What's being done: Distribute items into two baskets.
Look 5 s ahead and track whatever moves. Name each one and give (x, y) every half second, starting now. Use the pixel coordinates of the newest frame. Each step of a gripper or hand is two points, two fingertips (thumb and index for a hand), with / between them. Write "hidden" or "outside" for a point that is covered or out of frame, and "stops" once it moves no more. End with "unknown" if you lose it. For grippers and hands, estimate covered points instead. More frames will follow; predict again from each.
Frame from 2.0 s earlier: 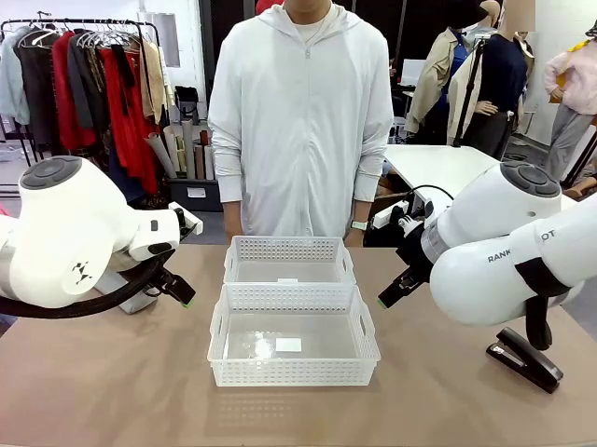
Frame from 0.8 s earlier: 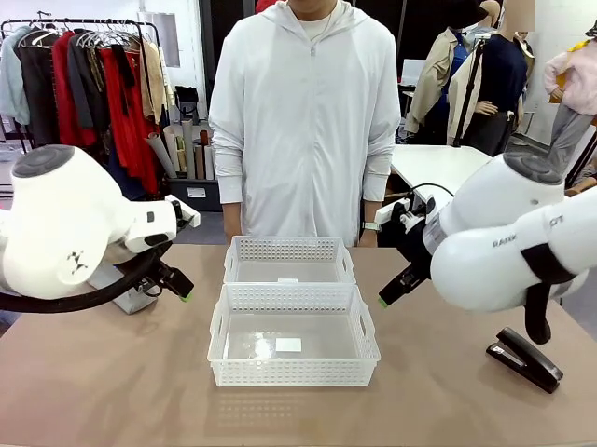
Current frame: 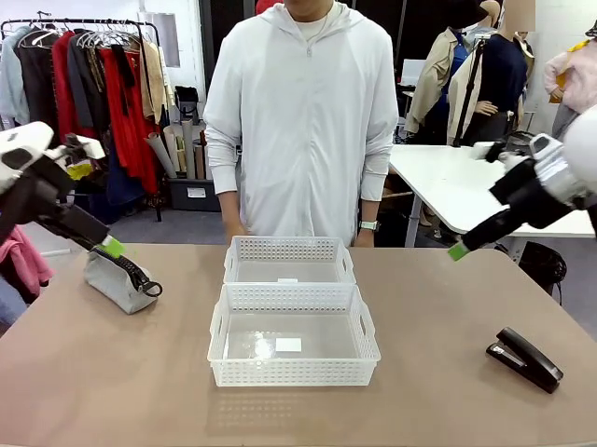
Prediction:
hand on the left: (250, 248)/(244, 261) (262, 212)/(259, 222) (274, 176)/(273, 184) (241, 144)/(237, 149) (199, 196)/(179, 204) (171, 229)/(141, 238) (167, 232)/(137, 241) (168, 236)/(136, 246) (167, 234)/(136, 243) (171, 229)/(141, 238) (175, 226)/(146, 234)
hand on the right: (352, 258)/(355, 270) (348, 257)/(352, 269) (344, 256)/(348, 268) (346, 255)/(349, 267) (353, 255)/(357, 267) (351, 253)/(354, 265) (340, 251)/(343, 263) (339, 254)/(342, 266) (339, 254)/(343, 266) stops
robot's left gripper: (122, 254)/(98, 246) (70, 225)/(50, 217) outside outside outside outside outside outside outside outside (24, 190)/(3, 203)
robot's right gripper: (475, 246)/(450, 256) (523, 230)/(499, 236) (558, 224)/(536, 227) (587, 228)/(565, 228) outside/(577, 227) outside/(585, 227) stops

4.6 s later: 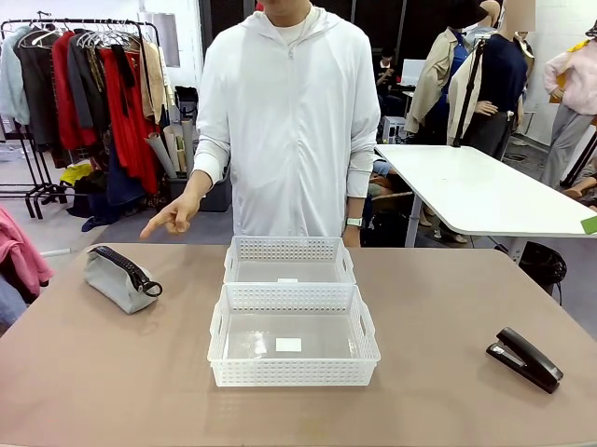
hand on the left: (172, 228)/(142, 237) (176, 225)/(146, 234) (179, 225)/(150, 233) (180, 225)/(151, 233) (179, 225)/(149, 232) (178, 224)/(148, 232) (181, 225)/(152, 233) (187, 226)/(162, 234) (194, 227)/(172, 236) (204, 233)/(187, 242) (221, 244)/(209, 254)
hand on the right: (340, 254)/(344, 266) (344, 255)/(348, 267) (348, 255)/(352, 267) (353, 255)/(356, 267) (353, 256)/(356, 268) (353, 256)/(356, 268) (352, 256)/(356, 268) (351, 257)/(355, 269) (350, 258)/(353, 270) (348, 257)/(351, 270) (345, 256)/(348, 268)
robot's left gripper: outside (36, 186)/(13, 201) (88, 174)/(57, 194) (107, 173)/(71, 195) (116, 198)/(77, 218) (120, 215)/(80, 232) (124, 224)/(84, 237) (135, 236)/(95, 247) (137, 250)/(98, 262) (137, 261)/(98, 273) (138, 267)/(105, 278)
robot's right gripper: outside/(586, 228) outside/(586, 228) outside/(586, 228) (588, 232)/(568, 228) (567, 231)/(548, 226) (574, 231)/(554, 225) stops

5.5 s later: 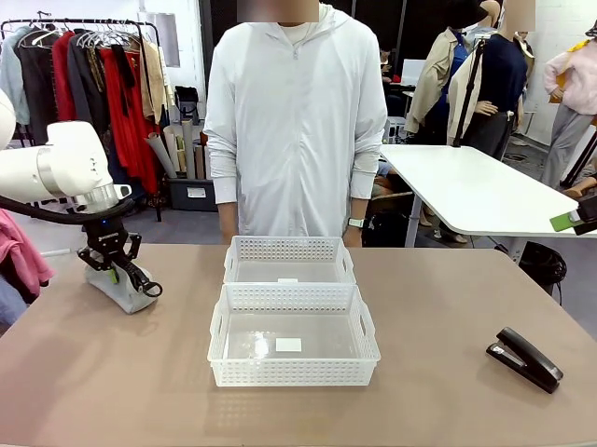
gray CAMPUS pencil pouch: (121, 280) (121, 282) (120, 282) (104, 268) (92, 247) (92, 234) (94, 229) (95, 223) stops
hand on the left: (237, 255)/(231, 267) (237, 255)/(231, 267) (240, 255)/(234, 267) (243, 255)/(237, 267) (245, 255)/(240, 267) (248, 255)/(242, 267) (248, 255)/(243, 267) (248, 255)/(243, 267) (251, 250)/(245, 263) (298, 184)/(299, 195) (307, 201)/(295, 213)
hand on the right: (341, 255)/(345, 267) (341, 256)/(345, 268) (343, 257)/(347, 269) (346, 258)/(350, 270) (350, 259)/(354, 271) (353, 259)/(357, 271) (354, 259)/(357, 271) (352, 259)/(355, 271) (350, 258)/(354, 270) (348, 257)/(352, 269) (346, 255)/(349, 267)
robot's left gripper: (129, 277)/(115, 282) (123, 279)/(121, 280) (123, 279)/(121, 280) (120, 275)/(118, 275) (91, 249)/(88, 249) (99, 234)/(97, 233) (101, 230)/(100, 229) (102, 224)/(101, 223) stops

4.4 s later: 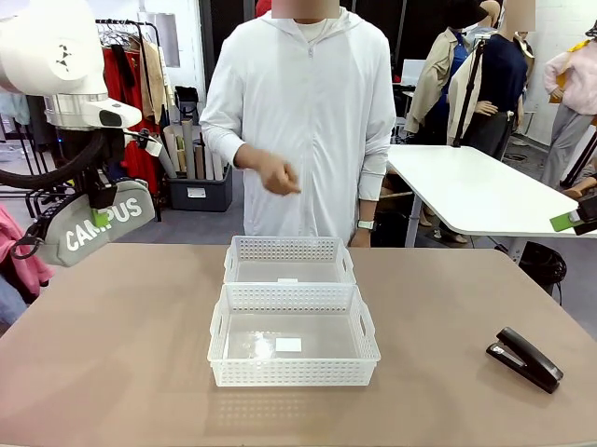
gray CAMPUS pencil pouch: (95, 223) (95, 223) (95, 223) (97, 225) (101, 231) (111, 258) (118, 279) (135, 281) (163, 282) (184, 292) (122, 288)
hand on the left: (297, 181)/(299, 192) (305, 198)/(296, 210) (305, 211)/(292, 224) (304, 214)/(292, 228) (303, 217)/(292, 231) (305, 218)/(293, 232) (308, 220)/(297, 235) (310, 219)/(298, 234) (306, 205)/(296, 217) (311, 157)/(296, 135) (318, 114)/(286, 52)
robot's left gripper: (102, 224)/(101, 223) (102, 224)/(101, 223) (102, 224)/(101, 223) (102, 224)/(101, 223) (109, 231)/(108, 230) (121, 261)/(120, 260) (129, 286)/(128, 284) (140, 281)/(140, 279) (171, 284)/(171, 282) (195, 299)/(195, 297) (146, 289)/(147, 287)

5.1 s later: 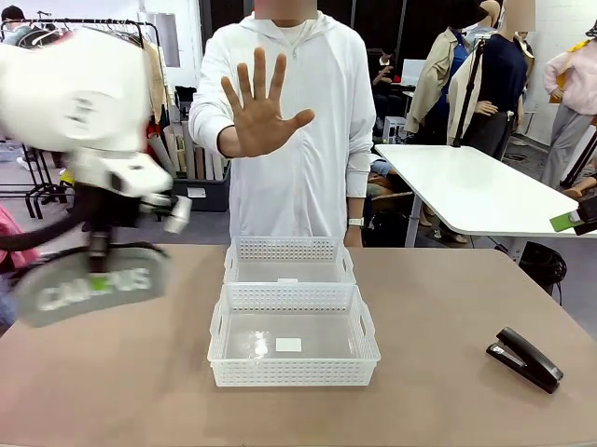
gray CAMPUS pencil pouch: (91, 284) (62, 291) (56, 291) (56, 291) (56, 291) (56, 291) (56, 291) (72, 272) (88, 253) (136, 238) (168, 222)
hand on the left: (313, 114)/(282, 54) (301, 115)/(272, 59) (302, 117)/(274, 61) (302, 142)/(282, 115) (302, 167)/(289, 170) (299, 201)/(281, 230) (296, 198)/(279, 227) (294, 199)/(277, 228) (293, 199)/(275, 228) (302, 198)/(281, 225) (306, 198)/(285, 226)
hand on the right: (342, 255)/(346, 267) (340, 256)/(343, 268) (342, 255)/(346, 267) (348, 256)/(352, 268) (354, 257)/(358, 269) (345, 254)/(349, 266) (340, 251)/(344, 264) (341, 254)/(345, 266) (341, 256)/(345, 268) (354, 258)/(358, 270) (357, 258)/(360, 270)
robot's left gripper: (103, 287)/(104, 285) (66, 295)/(66, 293) (61, 295)/(62, 293) (61, 295)/(62, 293) (61, 295)/(62, 293) (61, 295)/(62, 293) (61, 295)/(62, 293) (64, 292)/(65, 290) (98, 257)/(98, 255) (141, 245)/(141, 243) (174, 225)/(175, 224)

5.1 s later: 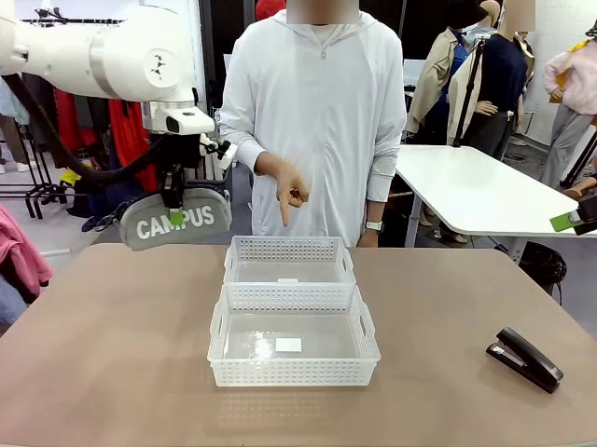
gray CAMPUS pencil pouch: (174, 218) (206, 222) (229, 231) (241, 230) (243, 231) (243, 231) (256, 234) (269, 237) (284, 246) (288, 257) (289, 264)
hand on the left: (307, 198)/(285, 226) (305, 197)/(285, 223) (304, 197)/(285, 223) (305, 196)/(286, 222) (308, 195)/(291, 222) (307, 195)/(289, 221) (302, 195)/(285, 217) (297, 196)/(282, 214) (254, 248)/(247, 260) (249, 255)/(243, 267) (251, 255)/(245, 267)
robot's left gripper: (180, 222)/(181, 221) (208, 225)/(209, 224) (231, 234)/(231, 233) (243, 234)/(244, 233) (245, 235)/(246, 234) (245, 235)/(246, 234) (246, 235)/(246, 234) (269, 239)/(270, 238) (285, 248)/(286, 247) (292, 259)/(292, 257) (293, 266)/(294, 264)

